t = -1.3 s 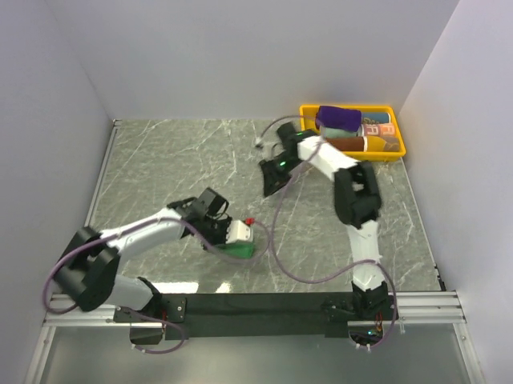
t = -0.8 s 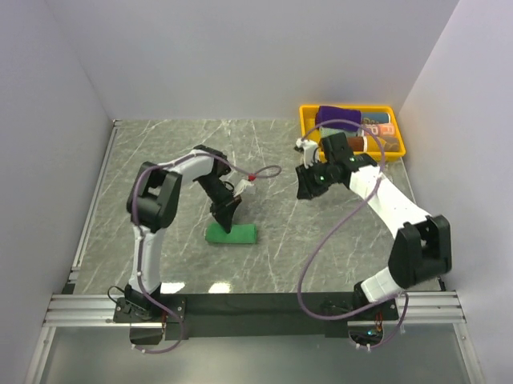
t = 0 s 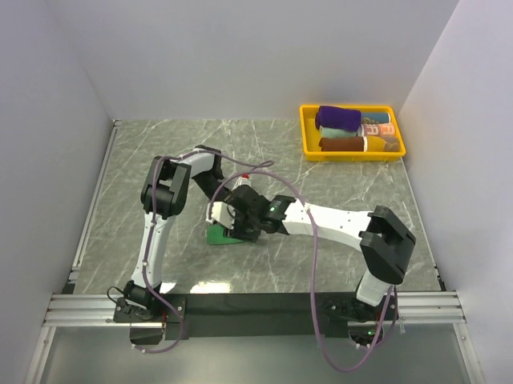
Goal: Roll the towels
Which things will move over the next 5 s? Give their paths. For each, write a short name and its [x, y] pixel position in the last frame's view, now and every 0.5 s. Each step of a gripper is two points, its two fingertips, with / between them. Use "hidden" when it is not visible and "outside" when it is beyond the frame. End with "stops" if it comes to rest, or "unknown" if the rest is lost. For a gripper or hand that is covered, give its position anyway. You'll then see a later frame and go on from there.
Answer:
robot's left gripper: [230, 232]/[231, 232] [230, 233]/[230, 232] [199, 212]/[201, 213] [198, 226]/[201, 240] [210, 222]/[212, 237] [214, 226]/[214, 233] [215, 226]/[215, 232] stops
robot's right gripper: [242, 236]/[243, 225] [236, 234]/[237, 232] [232, 228]/[232, 227] [232, 226]/[232, 225] [232, 227]/[232, 227] [238, 223]/[240, 217] [276, 197]/[278, 193] [288, 250]/[288, 239] [245, 247]/[245, 231] [237, 246]/[238, 227] [233, 238]/[236, 216]

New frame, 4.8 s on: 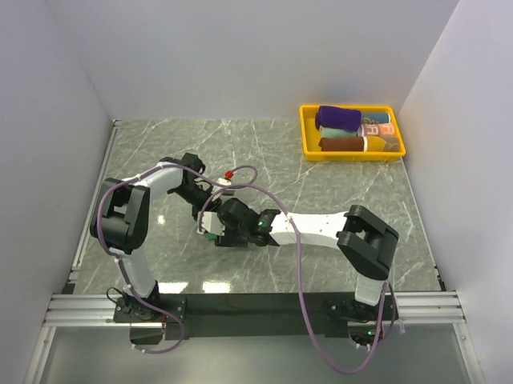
green rolled towel: [229, 229] [228, 230] [228, 229] [232, 229] [284, 183] [341, 132] hidden hidden hidden hidden hidden
robot's left gripper: [216, 224]/[217, 228] [216, 224]/[217, 227] [213, 219]/[214, 225] [181, 189]/[191, 204] [174, 170]/[189, 188] stops
robot's right gripper: [234, 236]/[236, 217] [230, 235]/[232, 217] [231, 232]/[231, 218] [234, 231]/[234, 219] [292, 190]/[294, 179] [343, 128]/[346, 117] [339, 127]/[340, 117] [343, 132]/[344, 122] [344, 133]/[345, 123] [344, 140]/[346, 119] [344, 143]/[347, 120]

